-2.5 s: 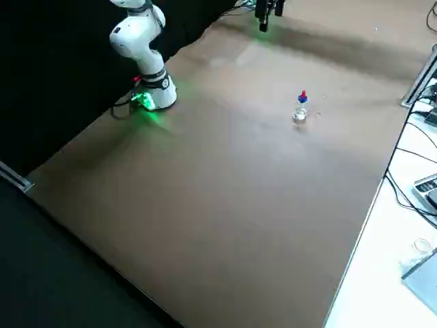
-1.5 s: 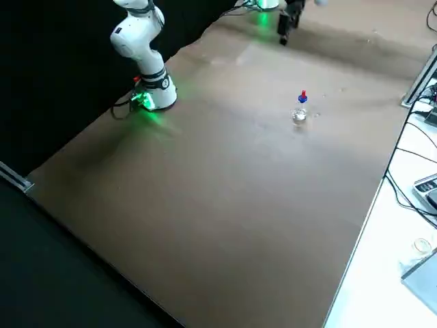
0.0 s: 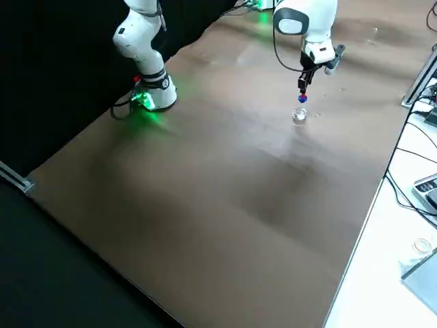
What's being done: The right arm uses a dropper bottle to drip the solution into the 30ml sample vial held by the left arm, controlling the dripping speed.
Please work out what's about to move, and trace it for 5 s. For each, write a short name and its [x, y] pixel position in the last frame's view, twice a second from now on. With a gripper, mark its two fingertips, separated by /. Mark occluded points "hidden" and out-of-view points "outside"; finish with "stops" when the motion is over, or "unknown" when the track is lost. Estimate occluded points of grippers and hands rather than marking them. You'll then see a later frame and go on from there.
right gripper: outside outside outside outside [367, 29]/[385, 33] [364, 34]/[382, 38] [364, 35]/[379, 40] [365, 36]/[377, 41] [366, 38]/[376, 41] stops

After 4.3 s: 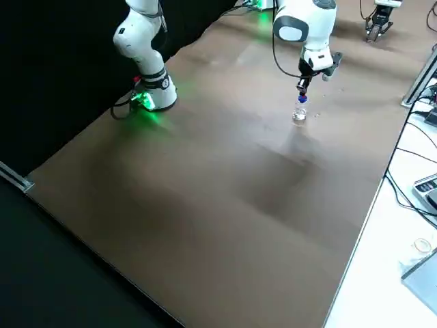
dropper with red bulb: [302, 100] [301, 97] [301, 94] [302, 87] [302, 81] [305, 71] [307, 62] [310, 53] [313, 43] [315, 34] [318, 26]
small clear sample vial: [372, 36] [372, 36] [372, 36] [372, 34] [372, 32] [361, 34] [350, 37] [340, 38] [336, 39] [331, 40] [328, 41]
left gripper: [302, 96]/[305, 91] [301, 92]/[304, 88] [301, 89]/[303, 85] [302, 82]/[304, 78] [302, 74]/[305, 70] [305, 65]/[308, 61] [307, 56]/[310, 52] [309, 47]/[313, 43] [312, 37]/[315, 33] [314, 28]/[318, 24] [317, 19]/[320, 16]
right gripper: [367, 39]/[375, 41] [367, 39]/[375, 41] [367, 40]/[374, 42] [366, 39]/[374, 41] [366, 38]/[374, 40] [355, 40]/[363, 42] [344, 42]/[352, 44] [334, 43]/[343, 45] [330, 44]/[338, 46] [326, 46]/[334, 46] [323, 47]/[331, 46]

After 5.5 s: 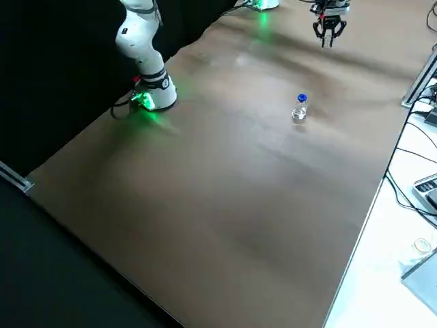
dropper with red bulb: [322, 21] [324, 24] [325, 26] [326, 27] [327, 28] [327, 29] [327, 30] stops
small clear sample vial: [328, 41] [328, 41] [328, 41] [328, 41] [328, 41] [328, 41] [327, 41] [327, 41] [327, 41] [328, 41] [337, 39]
left gripper: [320, 14]/[324, 11] [323, 17]/[326, 14] [325, 19]/[328, 16] [326, 20]/[328, 17] [327, 21]/[329, 19] [327, 23]/[329, 21] [328, 24]/[329, 23] stops
right gripper: [323, 47]/[331, 46] [323, 47]/[331, 46] [323, 47]/[331, 47] [323, 47]/[331, 47] [323, 47]/[331, 47] [323, 47]/[331, 47] [323, 47]/[331, 47] [322, 47]/[331, 47] [323, 47]/[331, 47] [324, 47]/[332, 47] [332, 44]/[340, 44]

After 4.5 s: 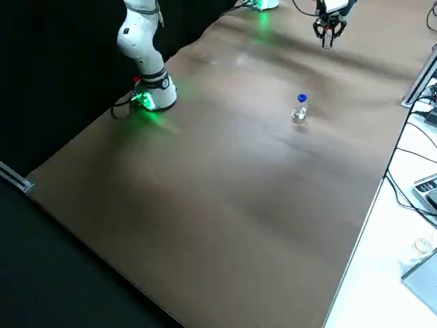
dropper with red bulb: [326, 33] [328, 32] [328, 33] [322, 48] [315, 63] [312, 70] [309, 74] [307, 77] [307, 79] [306, 81] [306, 83]
small clear sample vial: [328, 41] [336, 39] [344, 38] [352, 37] [360, 37] [364, 38] [365, 39] [366, 40] stops
left gripper: [326, 27]/[328, 25] [327, 27]/[330, 24] [328, 28]/[330, 24] [321, 42]/[324, 39] [314, 57]/[318, 54] [311, 64]/[314, 61] [309, 68]/[312, 65] [307, 72]/[311, 68] [307, 74]/[310, 71] stops
right gripper: [323, 47]/[331, 47] [331, 45]/[340, 45] [340, 42]/[348, 42] [347, 42]/[355, 43] [354, 42]/[362, 44] [358, 43]/[365, 45] [360, 44]/[367, 45] [361, 43]/[370, 45] [359, 41]/[374, 44] [360, 37]/[377, 42] [364, 33]/[381, 37]

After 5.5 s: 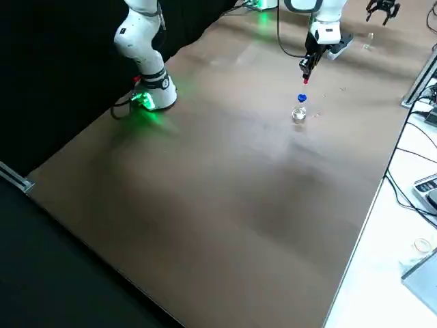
dropper with red bulb: [305, 85] [305, 86] [305, 87] [305, 88] [304, 89] [304, 91] [303, 93] [302, 96] stops
left gripper: [305, 79]/[309, 75] [305, 80]/[308, 76] [305, 81]/[308, 78] [305, 82]/[308, 79] [304, 84]/[308, 80] [303, 82]/[307, 79] [299, 71]/[305, 65] [295, 59]/[302, 52] [290, 47]/[299, 37] [282, 34]/[294, 22] [274, 21]/[289, 6]

